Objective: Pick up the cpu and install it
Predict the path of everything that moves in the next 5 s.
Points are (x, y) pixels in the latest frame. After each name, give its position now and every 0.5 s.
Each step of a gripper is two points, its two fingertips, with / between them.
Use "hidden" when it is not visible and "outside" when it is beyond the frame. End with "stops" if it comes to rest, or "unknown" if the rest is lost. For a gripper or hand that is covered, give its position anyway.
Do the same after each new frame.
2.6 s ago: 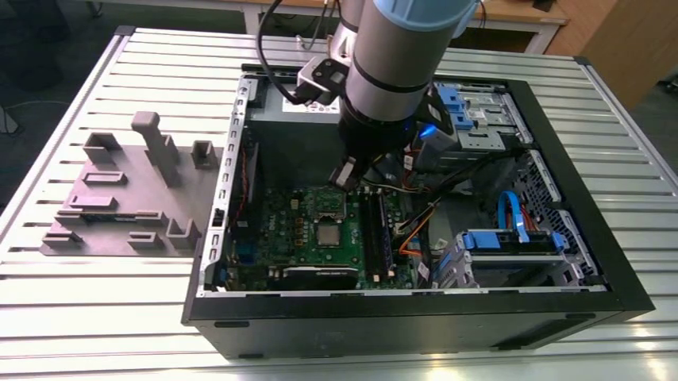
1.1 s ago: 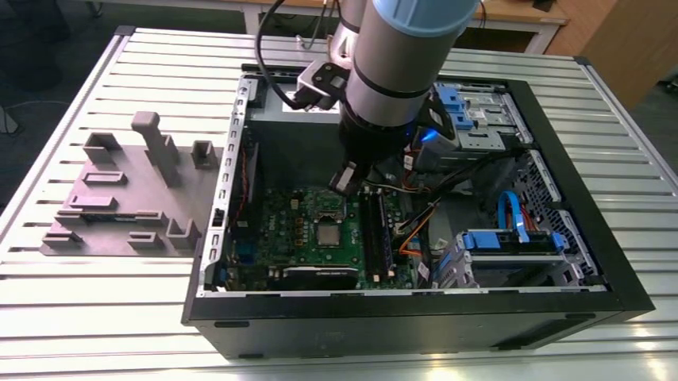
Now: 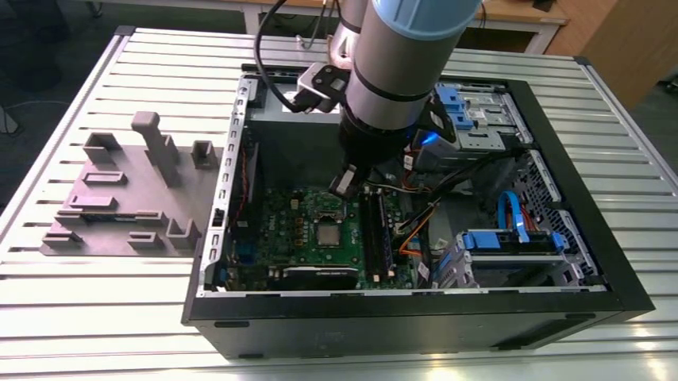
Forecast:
metal CPU socket retention plate: (328, 207) (328, 209) (328, 210) (328, 211) (328, 213) (328, 229) (328, 235) stops
gripper: (352, 193)/(352, 193) (352, 194)/(352, 194) (352, 196)/(352, 196) (352, 197)/(352, 197) (352, 199)/(352, 199) (353, 200)/(352, 200) (352, 201)/(352, 201) (345, 201)/(345, 202) (340, 203)/(340, 203) (332, 204)/(332, 204) (330, 204)/(330, 204)

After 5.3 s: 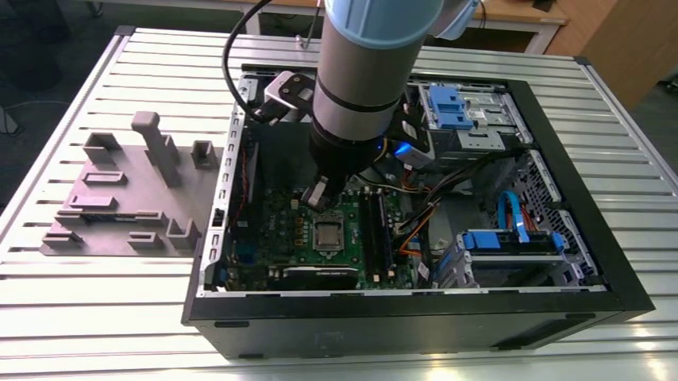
gripper: (330, 204)/(330, 204) (330, 204)/(330, 204) (333, 204)/(333, 204) (345, 204)/(345, 204) (345, 202)/(345, 202) (349, 198)/(349, 198) (357, 194)/(357, 194) (360, 189)/(360, 189) (361, 186)/(361, 186) stops

